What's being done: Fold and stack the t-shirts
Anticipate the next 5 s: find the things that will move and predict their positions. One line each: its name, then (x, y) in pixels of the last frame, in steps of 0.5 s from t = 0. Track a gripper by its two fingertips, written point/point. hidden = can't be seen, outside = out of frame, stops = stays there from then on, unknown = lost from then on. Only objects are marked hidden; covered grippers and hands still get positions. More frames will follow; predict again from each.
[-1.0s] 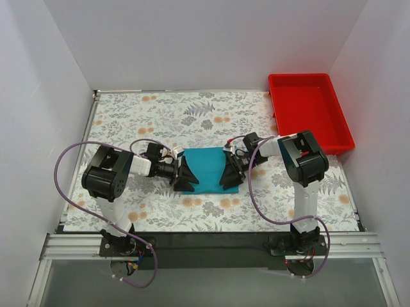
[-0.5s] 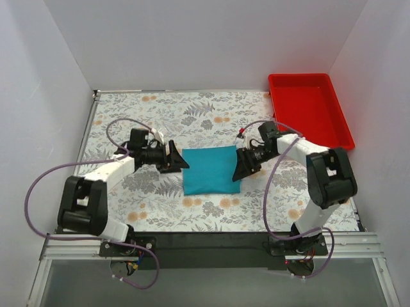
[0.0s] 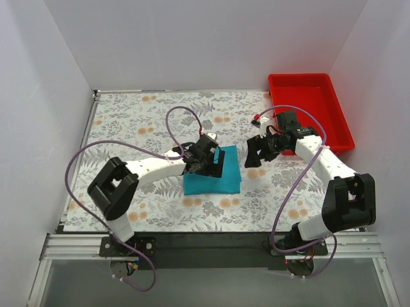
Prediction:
folded teal t-shirt: (211, 170) (194, 160) (146, 142) (125, 129) (118, 132) (117, 132) (118, 132) (121, 129) (126, 124) stops
robot's left gripper: (199, 170)/(220, 173) (180, 158)/(200, 160) (130, 142)/(148, 144) (109, 128)/(125, 132) (97, 133)/(115, 136) (90, 153)/(108, 154) (99, 160)/(117, 160) (106, 146)/(122, 142) (113, 142)/(128, 139) (105, 148)/(122, 151) (111, 144)/(129, 145)

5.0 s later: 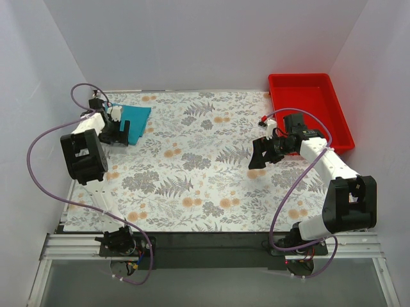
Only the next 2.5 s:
folded teal t-shirt: (126, 123) (125, 115) (124, 107) stops
robot's left gripper: (111, 144)/(129, 145) (115, 134)/(133, 132) (117, 125)/(135, 123) (121, 130)/(138, 129) (122, 110)/(139, 108) (139, 142)/(158, 143)
robot's right gripper: (249, 167)/(262, 161) (250, 166)/(263, 160) (250, 167)/(263, 161) (250, 167)/(263, 161) (253, 163)/(266, 158) (262, 165)/(278, 158)

